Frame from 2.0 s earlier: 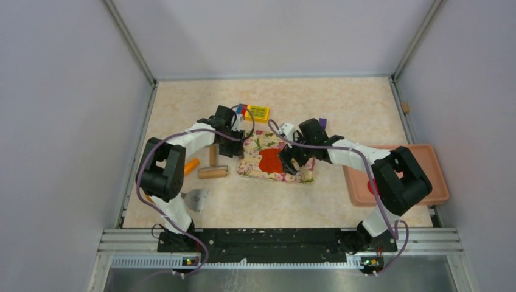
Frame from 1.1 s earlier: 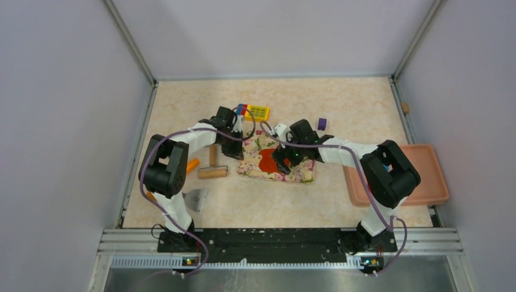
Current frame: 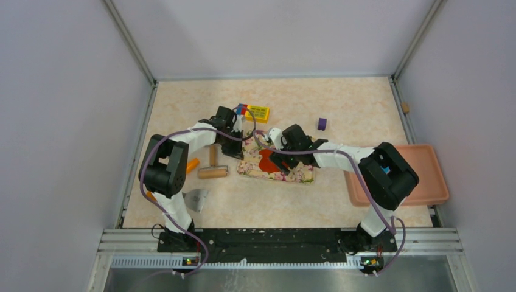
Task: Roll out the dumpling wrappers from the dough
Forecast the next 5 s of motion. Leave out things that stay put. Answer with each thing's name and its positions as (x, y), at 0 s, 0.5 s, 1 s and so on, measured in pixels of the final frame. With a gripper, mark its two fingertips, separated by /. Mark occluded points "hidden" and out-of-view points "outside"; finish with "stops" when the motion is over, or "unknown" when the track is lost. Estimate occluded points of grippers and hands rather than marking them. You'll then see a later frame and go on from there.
robot's left gripper: (242, 158)/(242, 158) (243, 157)/(243, 157) (244, 157)/(244, 157) (244, 157)/(244, 157) (244, 157)/(244, 157) (244, 157)/(244, 157) (244, 156)/(244, 156) (244, 156)/(244, 156) (244, 156)/(248, 156) (246, 150)/(252, 150) (244, 151)/(250, 151)
robot's right gripper: (281, 167)/(290, 154) (284, 165)/(293, 153) (284, 171)/(294, 156) (283, 174)/(294, 157) (282, 173)/(292, 157) (284, 167)/(292, 156) (288, 163)/(293, 155) (287, 152)/(292, 146) (288, 154)/(293, 147) (287, 164)/(295, 154) (287, 166)/(293, 158)

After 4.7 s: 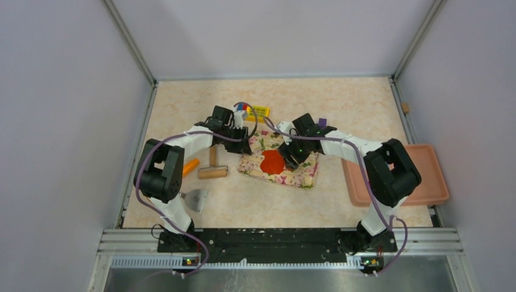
red dough trimming: (276, 162) (276, 161) (275, 157) (273, 156) (272, 158) (275, 154) (293, 140) (299, 139) (295, 144) stops
robot's left gripper: (246, 153)/(251, 153) (243, 150)/(249, 151) (242, 149)/(247, 150) (233, 147)/(239, 146) (228, 140)/(234, 140) (227, 140)/(233, 140) (226, 140)/(232, 140) (226, 140)/(232, 141) (226, 141)/(232, 142) (231, 142)/(237, 142) (253, 129)/(266, 130)
robot's right gripper: (287, 166)/(294, 157) (289, 163)/(292, 160) (285, 144)/(286, 143) (265, 143)/(265, 142) (259, 149)/(260, 148) (273, 140)/(274, 139) (300, 119)/(300, 118) (305, 112)/(306, 111) (299, 143)/(300, 142) (294, 149)/(304, 145) (292, 145)/(302, 139)

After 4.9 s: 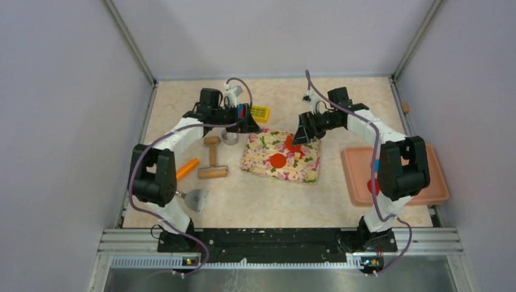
robot's left gripper: (248, 130)/(261, 131) (279, 135)/(288, 133) (294, 135)/(301, 133) (298, 136)/(307, 132) (296, 139)/(306, 136) (291, 140)/(303, 138) (285, 136)/(297, 135) (251, 117)/(266, 121) (177, 145)/(200, 147) (135, 191)/(150, 173) (147, 190)/(156, 175)
robot's right gripper: (292, 144)/(302, 139) (293, 146)/(301, 138) (292, 145)/(301, 137) (291, 144)/(301, 137) (292, 143)/(303, 136) (292, 140)/(302, 132) (297, 139)/(308, 129) (302, 145)/(312, 135) stops

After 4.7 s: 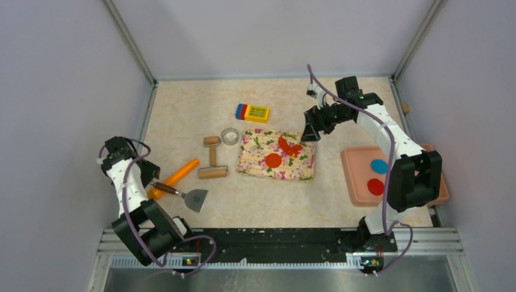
metal spatula with wooden handle: (181, 194) (181, 194) (195, 192) (213, 189) (238, 183) (249, 179) (249, 179) (249, 179) (249, 178) (251, 175) (257, 169)
robot's left gripper: (145, 195)/(156, 179) (148, 186)/(156, 173) (161, 173)/(164, 170) (196, 162)/(199, 161) (260, 156)/(262, 158) (278, 166)/(279, 170) (272, 157)/(274, 167) (260, 163)/(261, 176) (257, 168)/(257, 179) (257, 173)/(257, 177) (263, 165)/(263, 169)
robot's right gripper: (302, 140)/(313, 131) (302, 142)/(313, 133) (303, 141)/(314, 133) (303, 143)/(314, 134) (315, 140)/(327, 136) (316, 143)/(328, 139) (315, 143)/(326, 140) (315, 146)/(327, 143) (314, 146)/(326, 143) (313, 145)/(325, 143) (294, 156)/(306, 155)

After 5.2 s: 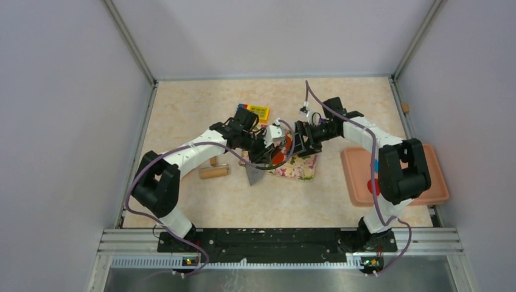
metal spatula with wooden handle: (264, 164) (269, 165) (271, 165) (282, 158) (292, 151) (309, 153) (313, 158) (312, 157) (311, 159) stops
robot's left gripper: (270, 158)/(271, 162) (274, 159)/(276, 162) (276, 158)/(278, 161) (275, 159)/(277, 162) (254, 139)/(261, 149) (235, 146)/(246, 148) (239, 151)/(243, 151) stops
robot's right gripper: (286, 155)/(298, 156) (280, 148)/(289, 149) (276, 151)/(281, 151) (276, 151)/(280, 151) (303, 138)/(306, 139) (322, 143)/(326, 143) (324, 148)/(328, 148) (322, 151)/(326, 151) stops

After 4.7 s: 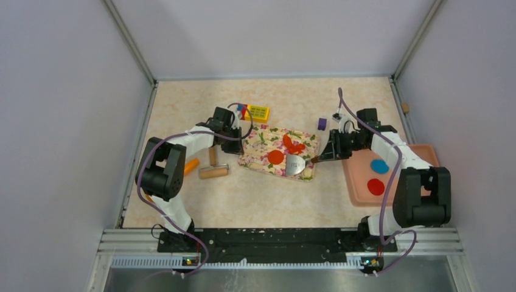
metal spatula with wooden handle: (308, 162) (308, 161) (307, 157) (305, 156) (302, 156) (298, 156) (295, 154) (289, 149) (289, 145) (298, 153) (298, 154)
robot's right gripper: (320, 159)/(324, 159) (320, 154)/(324, 154) (320, 151)/(323, 151) (316, 152)/(320, 152) (313, 153)/(317, 153) (310, 152)/(313, 152) (305, 151)/(309, 151) (301, 145)/(304, 146) (301, 139)/(303, 140) (309, 148)/(313, 148) (310, 150)/(314, 150)

